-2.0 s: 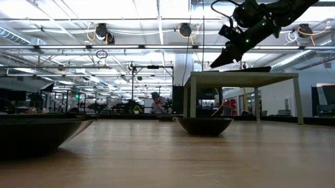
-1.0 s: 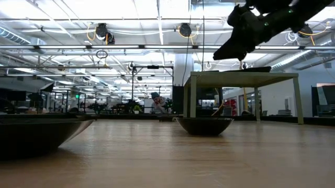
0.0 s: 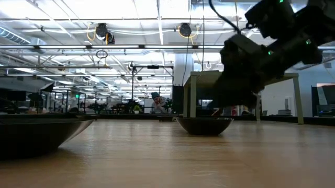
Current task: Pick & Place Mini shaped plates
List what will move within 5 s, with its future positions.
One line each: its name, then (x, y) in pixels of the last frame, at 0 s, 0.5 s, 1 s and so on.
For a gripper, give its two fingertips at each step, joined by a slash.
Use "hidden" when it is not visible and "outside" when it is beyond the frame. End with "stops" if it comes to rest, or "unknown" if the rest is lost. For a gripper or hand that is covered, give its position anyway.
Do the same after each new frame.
small round black bowl: (205, 126) (208, 125) (207, 101) (204, 51) (219, 51) (229, 57) (231, 64) (233, 70) stops
robot's left gripper: outside outside outside outside outside (155, 5)/(164, 4) (151, 10)/(160, 11) (149, 11)/(158, 10) (156, 25)/(164, 23) (168, 67)/(174, 63) (173, 68)/(178, 64)
robot's right gripper: (205, 99)/(208, 107) (207, 124)/(209, 132) (208, 123)/(208, 123) (200, 54)/(200, 54) (226, 54)/(226, 54) (236, 59)/(236, 59) (235, 65)/(235, 65) (233, 66)/(235, 66) (234, 45)/(237, 46) (237, 38)/(240, 39) (233, 69)/(236, 70)

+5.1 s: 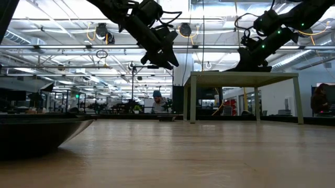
small black footed dish: (166, 119) (166, 119) (166, 119) (166, 119) (166, 118) (171, 108) (197, 113) (213, 122) stops
robot's left gripper: (173, 68)/(178, 64) (175, 70)/(178, 69) (174, 104)/(176, 104) (165, 116)/(167, 118) (160, 120)/(161, 120) (160, 106)/(160, 106) (185, 99)/(185, 99) (204, 109)/(204, 110) (192, 94)/(190, 99) (174, 36)/(178, 33) (168, 8)/(172, 0)
robot's right gripper: (233, 72)/(236, 72) (231, 55)/(234, 56) (232, 37)/(235, 39) (232, 37)/(234, 39) (232, 37)/(234, 39) (232, 37)/(235, 39) (231, 38)/(234, 40) (225, 35)/(226, 37) (231, 59)/(233, 65) (229, 64)/(228, 70) (239, 75)/(233, 81)

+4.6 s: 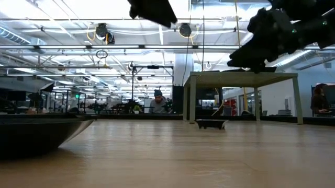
small black footed dish: (211, 124) (211, 124) (211, 124) (211, 122) (213, 106) (215, 81) (218, 56) (213, 56) (212, 67) (212, 68) (211, 72)
robot's left gripper: (172, 27)/(176, 22) (168, 6)/outside outside outside outside outside (178, 4)/outside (173, 0)/outside outside outside outside
robot's right gripper: (229, 60)/(228, 66) (239, 82)/(231, 86) (231, 123)/(220, 116) (226, 131)/(219, 124) (219, 112)/(219, 112) (214, 26)/(214, 26) (219, 39)/(219, 39) (212, 53)/(212, 53) (210, 66)/(210, 66) stops

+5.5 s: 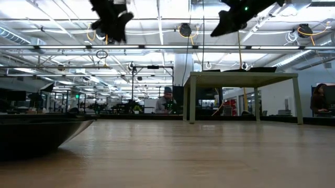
small black footed dish: (88, 118) (88, 118) (88, 118) (88, 117) (97, 116) (132, 111) (167, 106) (195, 105) (191, 119) (189, 125) (189, 125)
robot's left gripper: (122, 42)/(127, 42) (97, 94)/(102, 95) (92, 116)/(97, 118) (92, 122)/(96, 124) (101, 116)/(102, 116) (140, 80)/(140, 80) (193, 69)/(193, 69) (201, 101)/(201, 102) (201, 105)/(204, 105) (199, 25)/(205, 12) outside
robot's right gripper: (211, 37)/(215, 37) (213, 22)/(217, 23) (213, 22)/(216, 23) (213, 22)/(216, 23) (213, 22)/(216, 23) (213, 24)/(217, 24) (205, 17)/(208, 21) (207, 22)/(208, 29) (212, 28)/(212, 34) (213, 47)/(212, 51) (202, 84)/(198, 87)

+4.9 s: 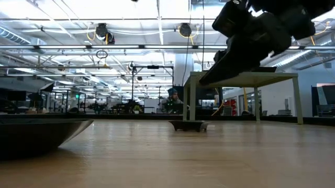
small black footed dish: (189, 125) (189, 125) (191, 126) (196, 102) (200, 42) (212, 49) (214, 59) (212, 62) (211, 64) (209, 66) (210, 67)
robot's right gripper: (205, 80)/(201, 83) (179, 105)/(180, 107) (181, 132)/(183, 128) (188, 119)/(188, 119) (187, 27)/(187, 27) (207, 47)/(207, 47) (206, 59)/(206, 59) (208, 61)/(208, 61) (206, 62)/(207, 62) (203, 67)/(203, 67) (204, 66)/(204, 66)

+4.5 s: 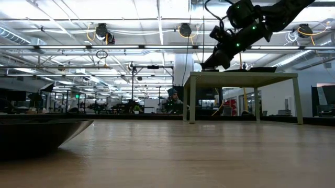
glossy black shallow bowl: (29, 138) (29, 138) (29, 138) (29, 138) (29, 138) (29, 138) (30, 142) (28, 147) (22, 152) stops
robot's left gripper: outside outside outside outside (115, 41)/(120, 33) (83, 64)/(83, 46) (67, 132)/(62, 121) (60, 135)/(48, 118) (31, 120)/(4, 89) (9, 124)/outside (19, 127)/outside
robot's right gripper: (203, 67)/(203, 67) (204, 66)/(204, 66) (204, 67)/(205, 67) (203, 60)/(204, 58) (210, 29)/(212, 29) (207, 19)/(208, 21) (198, 13)/(199, 16) (198, 5)/(199, 10) outside/(199, 4) stops

